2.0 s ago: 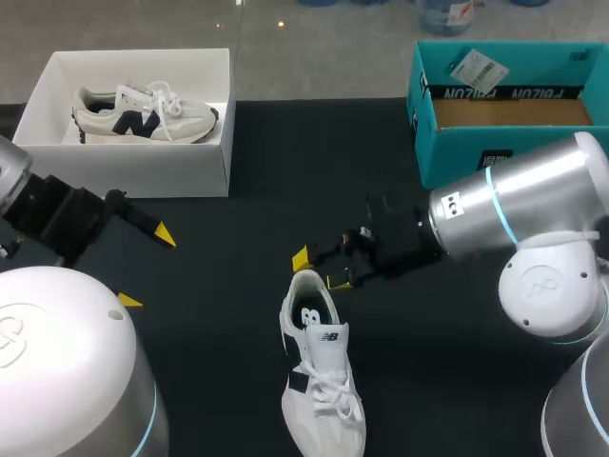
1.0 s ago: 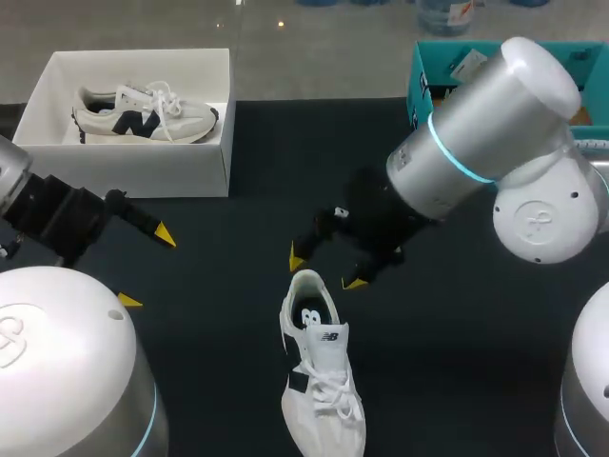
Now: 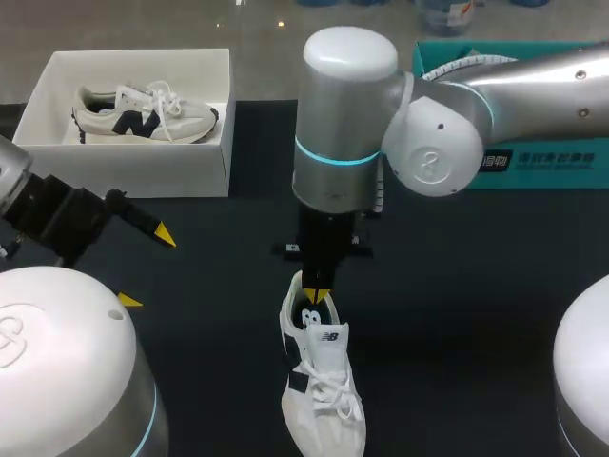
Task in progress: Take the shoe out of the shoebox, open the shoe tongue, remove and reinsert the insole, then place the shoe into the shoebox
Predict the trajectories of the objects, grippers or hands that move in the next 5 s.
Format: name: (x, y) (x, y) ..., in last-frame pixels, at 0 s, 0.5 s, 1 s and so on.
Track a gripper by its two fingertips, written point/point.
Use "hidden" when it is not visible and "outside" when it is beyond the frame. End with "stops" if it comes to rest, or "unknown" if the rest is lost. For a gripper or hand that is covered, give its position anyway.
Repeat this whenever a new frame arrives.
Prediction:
robot's right gripper: (313, 301)/(314, 301) (308, 333)/(308, 333) (304, 341)/(304, 341) (310, 339)/(310, 339) (312, 352)/(312, 352) (324, 338)/(324, 338) (320, 339)/(320, 339) (301, 339)/(325, 337) (291, 340)/(331, 336) (282, 340)/(335, 334) (279, 325)/(332, 318)

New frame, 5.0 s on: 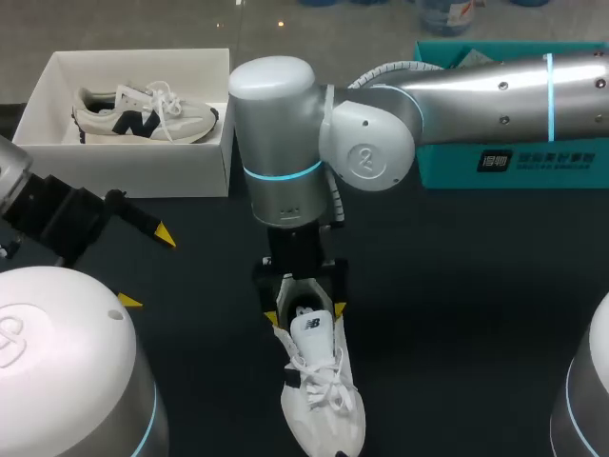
robot's right gripper: (279, 325)/(332, 318) (285, 298)/(340, 292) (323, 327)/(340, 327) (326, 330)/(326, 330) (315, 294)/(326, 289) (288, 301)/(337, 276) (292, 290)/(329, 250) (307, 296)/(320, 251) (303, 293)/(300, 246) (305, 301)/(303, 258) (308, 305)/(304, 265)

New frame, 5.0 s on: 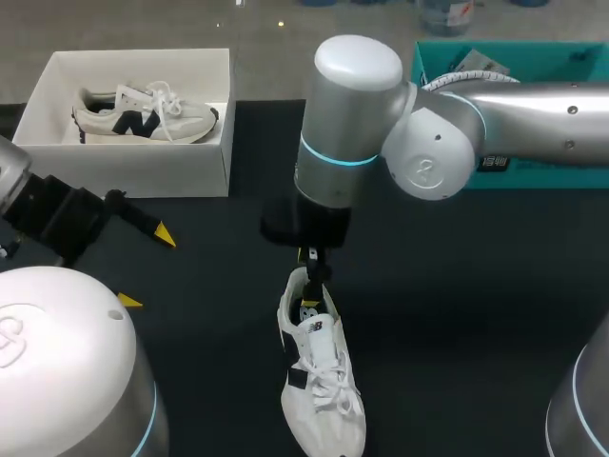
white sneaker with black logo: (323, 367) (323, 367) (334, 362) (346, 357) (370, 312) (383, 276) (383, 274) (383, 273) (467, 193) (567, 131) (599, 105)
robot's right gripper: (308, 305)/(304, 265) (308, 305)/(304, 269) (307, 291)/(306, 283) (305, 279)/(305, 276) (330, 211)/(330, 207) (335, 187)/(335, 183) (334, 186)/(334, 182) (336, 185)/(336, 181) (426, 111)/(426, 107) (531, 56)/(532, 52) (573, 35)/(574, 31)

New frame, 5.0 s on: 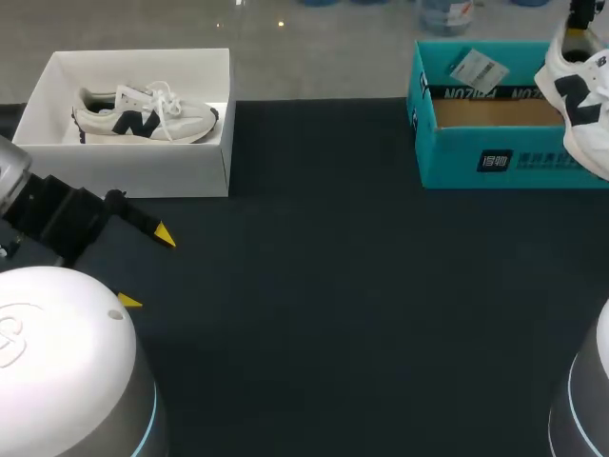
white sneaker with black logo: (599, 105) (594, 102) (591, 99) (559, 85) (529, 74) (519, 71) (519, 71) (528, 72) (537, 75) (540, 81) (542, 79)
robot's right gripper: (573, 35)/(574, 31) (569, 31)/(570, 27) (571, 31)/(572, 28) (563, 16)/(565, 13) (573, 21)/(577, 20) (574, 21)/(578, 20) (580, 24)/(585, 23) (590, 39)/(595, 38) outside outside outside

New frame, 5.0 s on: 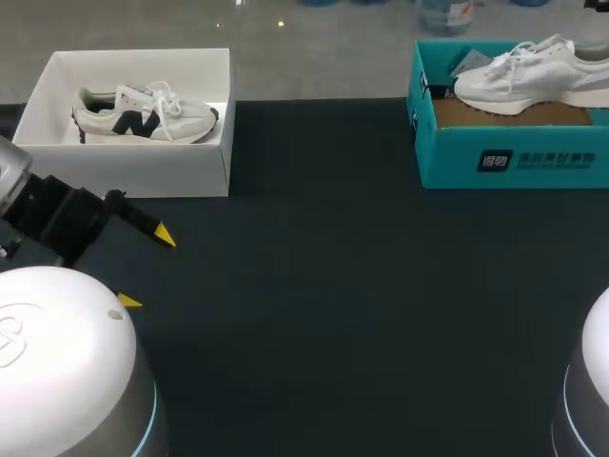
white sneaker with black logo: (542, 79) (541, 77) (533, 95) (528, 125) (527, 131) (526, 137) stops
robot's left gripper: (170, 249)/(141, 302) (170, 249)/(141, 302) (170, 249)/(141, 302) (170, 249)/(141, 302) (170, 249)/(141, 302) (170, 249)/(141, 302) (170, 249)/(141, 302) (169, 243)/(139, 296) (127, 175)/(89, 217) (123, 161)/(77, 182) (126, 169)/(77, 182)
robot's right gripper: outside outside outside (604, 119)/(607, 119) (596, 136)/(599, 136) (579, 110)/outside (561, 71)/outside stops

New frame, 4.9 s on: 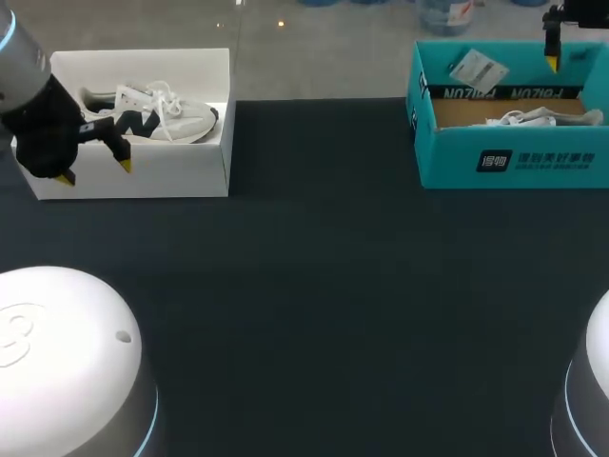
white sneaker with black logo: (144, 117) (144, 117) (144, 117) (144, 117) (144, 117) (144, 117) (144, 117) (144, 117) (141, 100) (129, 49) (106, 9)
robot's left gripper: (127, 169)/(78, 181) (108, 149)/(58, 152) (106, 119)/(59, 120) (97, 97)/(52, 100) (100, 89)/(58, 90) (101, 96)/(60, 96) (103, 108)/(63, 106) (99, 109)/(68, 107) (82, 104)/(77, 104) (69, 60)/(65, 60) outside

